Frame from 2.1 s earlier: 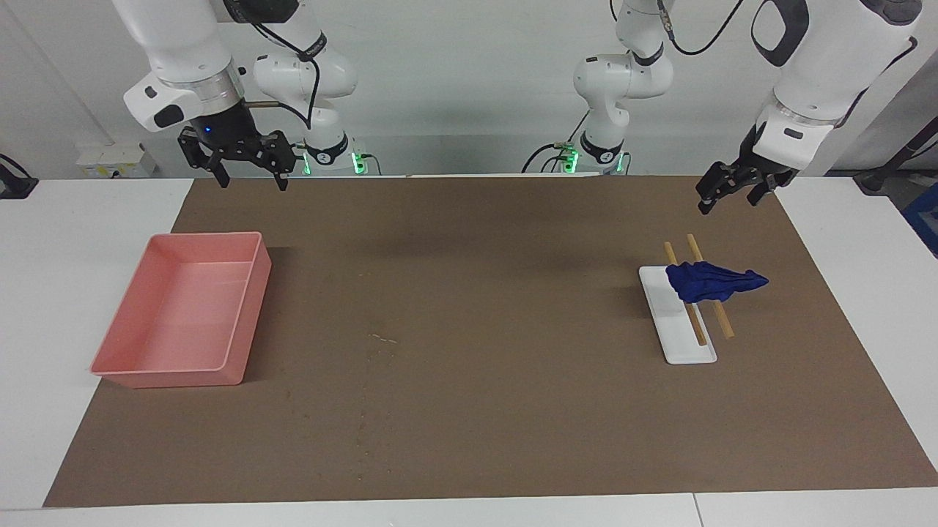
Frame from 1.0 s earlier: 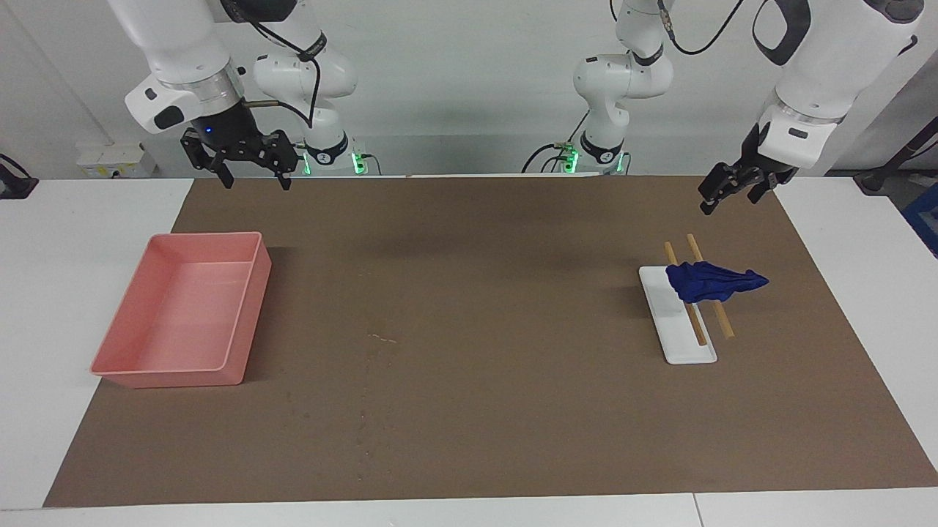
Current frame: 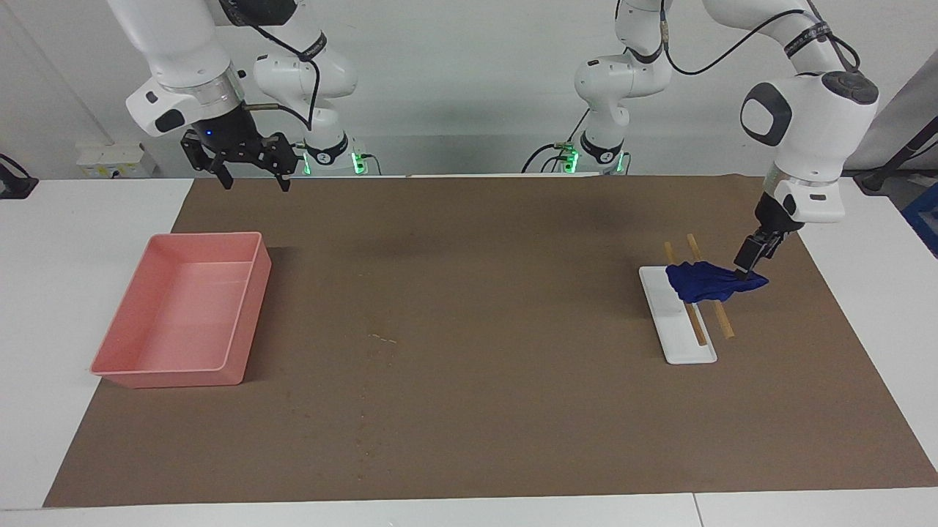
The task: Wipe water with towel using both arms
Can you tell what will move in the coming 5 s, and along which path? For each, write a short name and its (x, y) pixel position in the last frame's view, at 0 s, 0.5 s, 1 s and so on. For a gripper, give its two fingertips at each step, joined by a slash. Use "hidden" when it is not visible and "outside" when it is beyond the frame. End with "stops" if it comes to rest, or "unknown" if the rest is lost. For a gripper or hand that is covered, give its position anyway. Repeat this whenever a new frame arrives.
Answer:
dark blue towel: (712, 281) (712, 281) (712, 281) (713, 279) (712, 268) (663, 254) (594, 239) (512, 222) (471, 205) (464, 199) (464, 199)
robot's left gripper: (744, 276)/(767, 255) (719, 295)/(740, 274) (706, 295)/(727, 275) (709, 292)/(719, 282) (728, 279)/(733, 272) (707, 265)/(706, 255) (598, 248)/(594, 238) (510, 230)/(506, 221) (475, 212)/(471, 204) stops
robot's right gripper: (232, 185)/(285, 188) (232, 185)/(285, 188) (232, 185)/(285, 188) (232, 185)/(285, 188) (231, 185)/(284, 188) (249, 184)/(297, 194) (330, 193)/(359, 212) (403, 198)/(419, 225) (435, 204)/(452, 230) (443, 204)/(462, 227) (449, 215)/(455, 222)

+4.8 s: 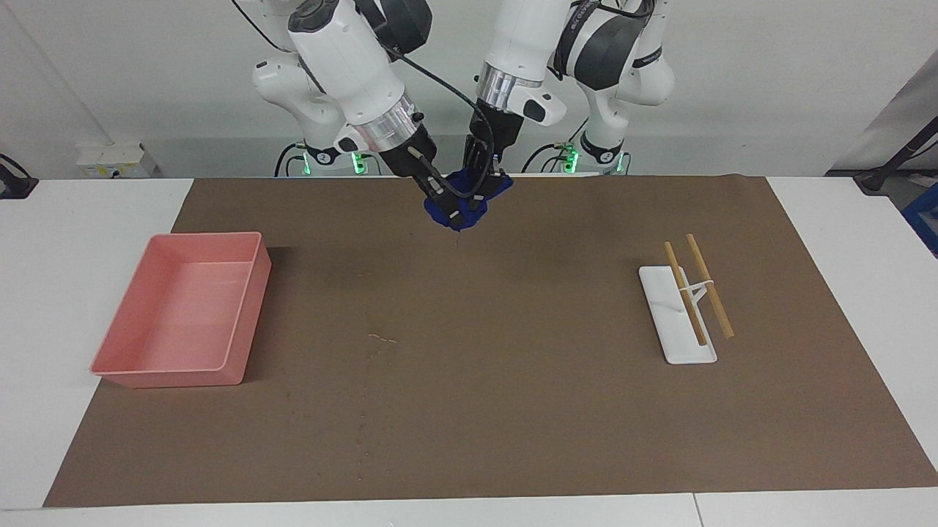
dark blue towel: (465, 199) (462, 200) (420, 234) (381, 298) (367, 371) (370, 396) (374, 402) (376, 372) (372, 335) (363, 306) (354, 278)
robot's left gripper: (472, 209)/(468, 201) (472, 209)/(468, 201) (478, 212)/(470, 194) (576, 244)/(570, 211) (648, 246)/(653, 212) (727, 227)/(748, 200) (708, 220)/(740, 199) (724, 220)/(763, 205) (703, 205)/(745, 193) stops
robot's right gripper: (448, 211)/(459, 224) (448, 215)/(454, 222) (413, 236)/(417, 244) (371, 305)/(374, 313) (349, 388)/(353, 396) (353, 426)/(356, 435) (370, 405)/(374, 413) (369, 371)/(374, 378) (361, 333)/(367, 338) (349, 296)/(355, 302) (340, 269)/(346, 275)

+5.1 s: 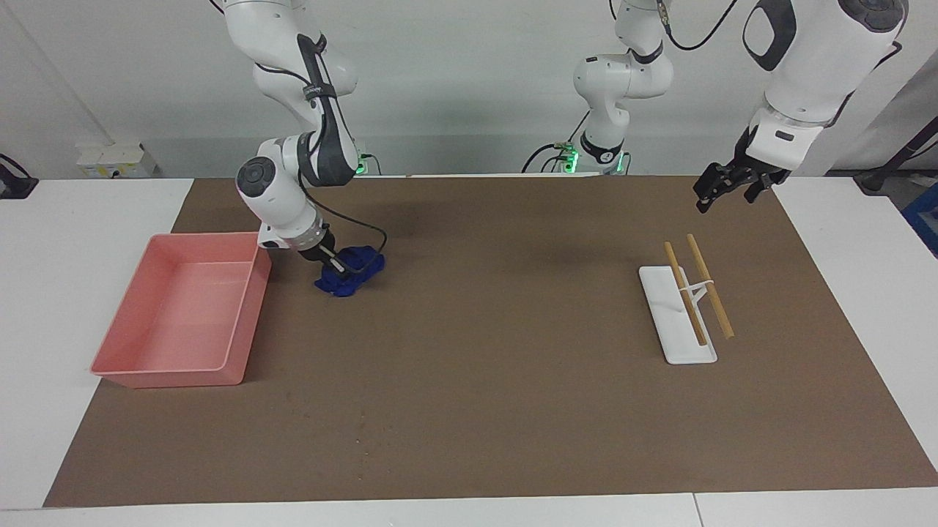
dark blue towel: (350, 271) (333, 251) (253, 253) (195, 263) (213, 290) stops
robot's right gripper: (340, 266)/(346, 272) (337, 251)/(343, 257) (253, 243)/(260, 248) (171, 267)/(179, 271) (203, 291)/(211, 294) (180, 278)/(208, 289) (163, 249)/(208, 256) (209, 216)/(261, 223) (208, 198)/(259, 207) stops

